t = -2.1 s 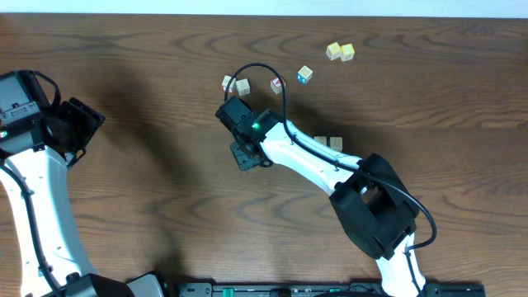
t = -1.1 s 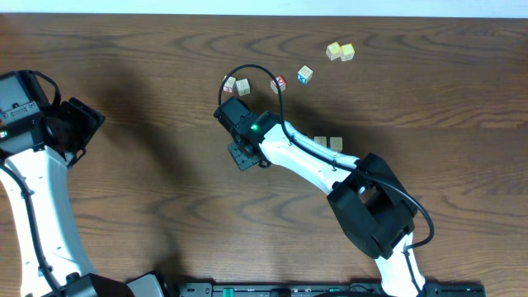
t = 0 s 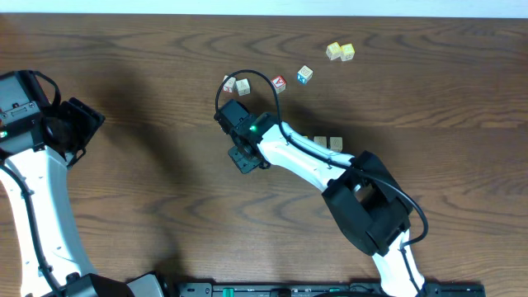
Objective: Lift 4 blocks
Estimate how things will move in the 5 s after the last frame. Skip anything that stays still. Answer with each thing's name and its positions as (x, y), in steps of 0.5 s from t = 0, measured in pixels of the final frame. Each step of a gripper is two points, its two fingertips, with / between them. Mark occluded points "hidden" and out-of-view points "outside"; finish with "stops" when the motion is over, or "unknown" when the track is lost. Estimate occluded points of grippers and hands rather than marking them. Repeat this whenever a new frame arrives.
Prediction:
robot's right gripper: (245, 161)/(257, 153) (248, 159)/(255, 154) (261, 149)/(269, 146) (278, 144)/(287, 144) (281, 145)/(290, 145) (279, 144)/(288, 145) (280, 145)/(289, 145) (280, 146)/(290, 147) (278, 145)/(290, 146) (277, 145)/(292, 146) (272, 135)/(290, 134)

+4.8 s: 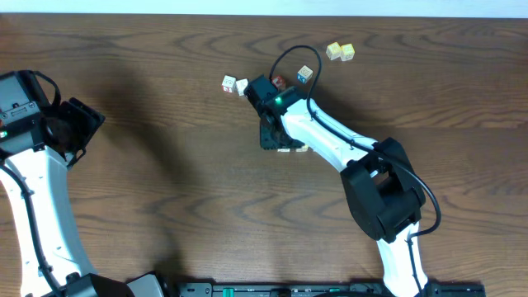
robot's left gripper: (72, 146)/(93, 118) (72, 146)/(93, 118) (72, 146)/(93, 118) (72, 146)/(93, 118) (72, 146)/(93, 118) (72, 146)/(93, 118) (72, 146)/(93, 118) (72, 146)/(93, 118) (72, 146)/(93, 118) (72, 146)/(93, 118) (83, 155)/(103, 127)
robot's right gripper: (274, 141)/(291, 141) (287, 109)/(310, 109) (341, 97)/(382, 101) (367, 93)/(408, 103) (366, 93)/(407, 103) (366, 93)/(407, 103) (366, 93)/(407, 103) (366, 93)/(407, 103) (366, 93)/(407, 103) (359, 84)/(398, 97) (340, 96)/(378, 107)

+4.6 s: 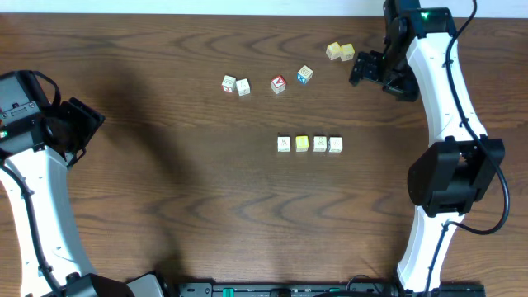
robot's left gripper: (72, 146)/(93, 118) (96, 161)/(115, 133) (190, 159)/(212, 148) (225, 159)/(253, 156) (240, 158)/(242, 157) (248, 133)/(249, 133) (253, 129)/(254, 128) (258, 134)/(259, 134) (263, 138)/(264, 137) (267, 140)/(268, 140) (270, 142)/(271, 141)
robot's right gripper: (353, 85)/(392, 98) (338, 100)/(377, 109) (355, 107)/(368, 108) (372, 114)/(374, 115) (357, 143)/(357, 143) (369, 148)/(369, 148) (366, 143)/(366, 143) (358, 141)/(358, 141) (348, 141)/(348, 141) (343, 149)/(343, 149) (340, 146)/(340, 146)

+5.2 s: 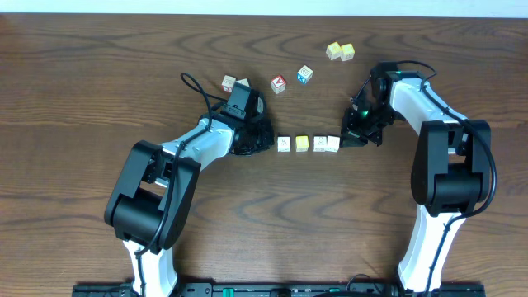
white patterned block: (320, 144) (317, 145) (314, 146) (312, 147) stops
robot's left gripper: (270, 142)/(271, 141) (270, 142)/(271, 141) (270, 142)/(271, 141) (272, 144)/(273, 143) (275, 145)/(276, 145) (279, 148)/(280, 148) (266, 145)/(267, 144) stops
robot's right gripper: (340, 144)/(340, 144) (339, 140)/(339, 140) (338, 139)/(338, 139) (330, 141)/(330, 141) (331, 143)/(331, 143) (331, 144)/(331, 144) (331, 140)/(331, 140) (343, 156)/(343, 156) (322, 159)/(322, 159) (317, 158)/(317, 158) (317, 159)/(317, 159)

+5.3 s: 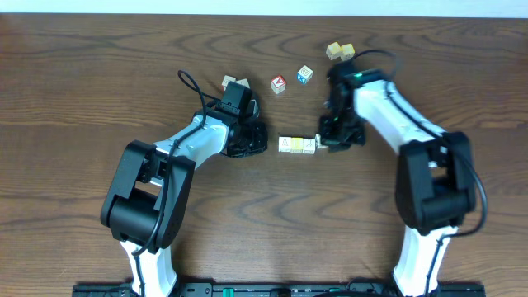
robot's right gripper: (331, 149)/(331, 149) (338, 112)/(338, 112) (315, 123)/(315, 123) (320, 129)/(320, 129) (322, 133)/(322, 133) (322, 135)/(322, 135) (322, 136)/(322, 136) (353, 125)/(353, 125) (341, 152)/(341, 152) (328, 148)/(328, 148) (327, 147)/(327, 147)

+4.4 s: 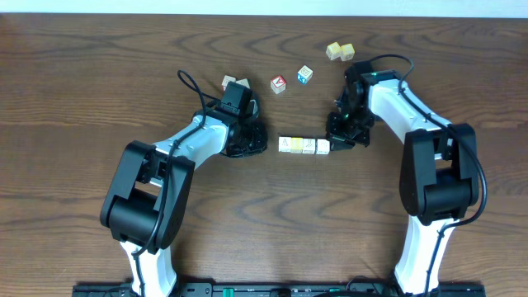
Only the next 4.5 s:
robot's left gripper: (262, 147)/(263, 147) (262, 147)/(263, 147) (264, 148)/(265, 148) (267, 146)/(268, 146) (270, 144)/(271, 143) (273, 146)/(274, 146) (273, 148)/(274, 148) (261, 145)/(262, 144) (265, 147)/(266, 147) (265, 147)/(266, 147)
robot's right gripper: (331, 148)/(331, 148) (327, 147)/(327, 147) (329, 147)/(329, 147) (330, 148)/(330, 148) (330, 148)/(330, 148) (329, 149)/(329, 149) (341, 147)/(341, 147) (348, 149)/(348, 149) (338, 151)/(338, 151) (330, 149)/(330, 149)

